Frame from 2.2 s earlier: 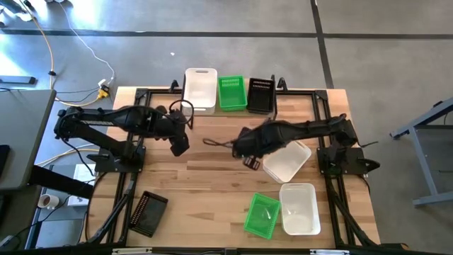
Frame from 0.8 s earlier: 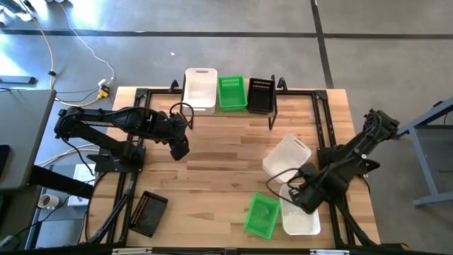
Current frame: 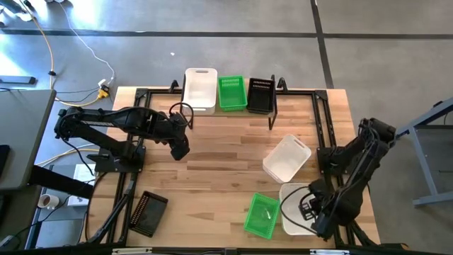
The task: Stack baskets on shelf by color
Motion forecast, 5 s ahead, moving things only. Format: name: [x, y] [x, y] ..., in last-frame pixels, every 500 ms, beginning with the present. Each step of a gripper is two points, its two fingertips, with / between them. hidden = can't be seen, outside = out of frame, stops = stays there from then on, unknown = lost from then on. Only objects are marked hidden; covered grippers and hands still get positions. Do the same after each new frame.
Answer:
white plastic basket: [299, 209] [299, 209] [302, 211] [304, 214] [299, 212] [269, 185] [239, 157] [226, 150] [217, 149] [211, 146] [207, 146]
robot's left gripper: [180, 136]/[184, 141] [180, 137]/[184, 142] [182, 137]/[185, 142] [183, 137]/[187, 142] [183, 138]/[187, 143] [188, 149]/[190, 155] [188, 150]/[189, 160] [187, 157]/[187, 168] [191, 162]/[190, 173] [201, 168]/[200, 179] [204, 166]/[203, 177]
robot's right gripper: [316, 204]/[321, 202] [315, 209]/[319, 208] [317, 211]/[319, 210] [324, 211]/[324, 211] [323, 208]/[323, 208] [284, 182]/[284, 182] [254, 152]/[254, 152] [240, 146]/[240, 146] [229, 147]/[229, 147] [226, 145]/[226, 145] [222, 147]/[222, 147]

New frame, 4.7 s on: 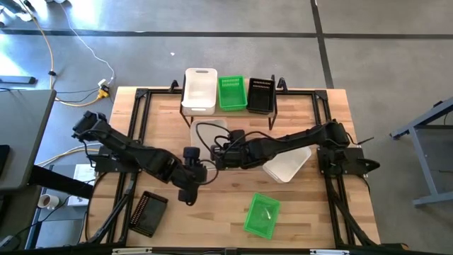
white plastic basket: [210, 145] [205, 147] [202, 147] [201, 147] [197, 144] [190, 122] [182, 89] [183, 71] [193, 70] [197, 78] [197, 78]
robot's left gripper: [203, 170]/[202, 180] [201, 166]/[200, 176] [202, 170]/[202, 172] [201, 173]/[201, 173] [197, 169]/[197, 169] [192, 154]/[192, 154] [186, 119]/[186, 119] [186, 96]/[186, 96] [196, 98]/[196, 99] [196, 105]/[196, 105] [194, 103]/[194, 103]
robot's right gripper: [224, 145]/[224, 145] [220, 149]/[220, 149] [219, 148]/[219, 148] [216, 149]/[218, 149] [220, 149]/[225, 147] [226, 142]/[231, 139] [227, 130]/[232, 126] [229, 114]/[234, 110] [233, 108]/[237, 103] stops

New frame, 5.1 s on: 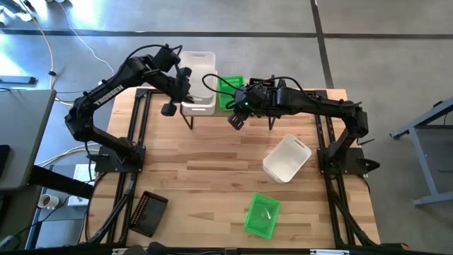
robot's left gripper: [194, 103]/[194, 103] [194, 107]/[194, 107] [195, 103]/[195, 105] [195, 100]/[194, 105] [196, 100]/[194, 107] [197, 92]/[196, 100] [195, 90]/[194, 97] [189, 91]/[189, 98] [180, 111]/[179, 118] [176, 129]/[175, 136] [178, 138]/[177, 145]
robot's right gripper: [234, 108]/[238, 103] [234, 106]/[238, 101] [235, 104]/[239, 100] [235, 104]/[239, 100] [235, 104]/[239, 100] [235, 104]/[239, 100] [234, 106]/[238, 101] [232, 119]/[235, 114] [234, 151]/[237, 146] [244, 185]/[247, 180] [253, 218]/[257, 209]

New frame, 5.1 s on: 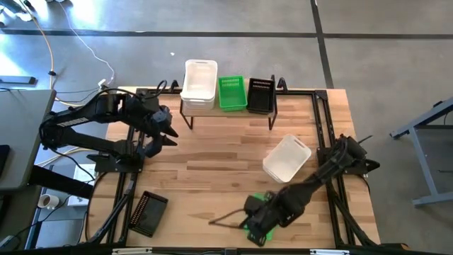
green plastic basket: [262, 215] [262, 215] [262, 216] [259, 211] [245, 184] [235, 154] [238, 114] [241, 75] [243, 58] [243, 48] [236, 69]
robot's left gripper: [178, 137]/[177, 145] [178, 137]/[177, 145] [178, 137]/[177, 145] [178, 137]/[177, 145] [178, 137]/[177, 145] [178, 137]/[177, 145] [178, 135]/[178, 143] [178, 129]/[178, 137] stops
robot's right gripper: [254, 227]/[257, 218] [252, 241]/[255, 231] [254, 242]/[257, 233] [253, 234]/[254, 234] [239, 211]/[239, 211] [229, 169]/[229, 169] [233, 125]/[233, 125] [238, 92]/[238, 92] [242, 81]/[242, 81] [239, 69]/[239, 69] [238, 92]/[238, 92]

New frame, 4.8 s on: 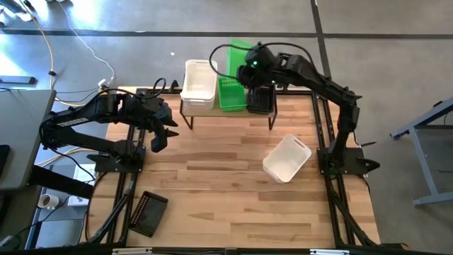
green plastic basket: [241, 62] [230, 81] [231, 84] [232, 88] stops
robot's left gripper: [178, 127]/[179, 134] [178, 127]/[179, 134] [178, 127]/[178, 134] [178, 127]/[178, 134] [178, 127]/[178, 134] [178, 127]/[178, 134] [174, 129]/[176, 136] [169, 152]/[170, 159] [155, 176]/[158, 182] [145, 186]/[150, 191] [136, 192]/[143, 196]
robot's right gripper: [240, 82]/[240, 82] [233, 100]/[233, 100] [235, 101]/[235, 101] [236, 104]/[236, 104] [237, 101]/[237, 100] [229, 103]/[229, 98] [234, 103]/[235, 98] [243, 117]/[244, 114] [239, 135]/[241, 132] [240, 157]/[241, 153] [242, 165]/[243, 161]

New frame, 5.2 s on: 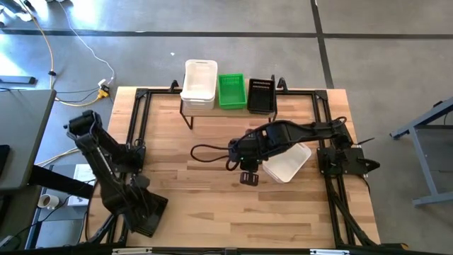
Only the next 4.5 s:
black plastic basket: [149, 213] [149, 213] [150, 214] [162, 207] [183, 185] [202, 164] [217, 150] [226, 142] stops
robot's left gripper: [134, 195]/[141, 200] [134, 199]/[141, 203] [138, 204]/[141, 206] [152, 200]/[153, 200] [174, 178]/[174, 178] [190, 160]/[190, 160] [211, 147]/[211, 147] [217, 142]/[217, 142] stops
robot's right gripper: [242, 165]/[243, 161] [242, 165]/[243, 161] [242, 166]/[243, 162] [239, 167]/[239, 163] [226, 173]/[225, 169] [223, 174]/[221, 169] [227, 178]/[222, 171] [231, 171]/[227, 164] [233, 164]/[231, 160] [230, 165]/[230, 165]

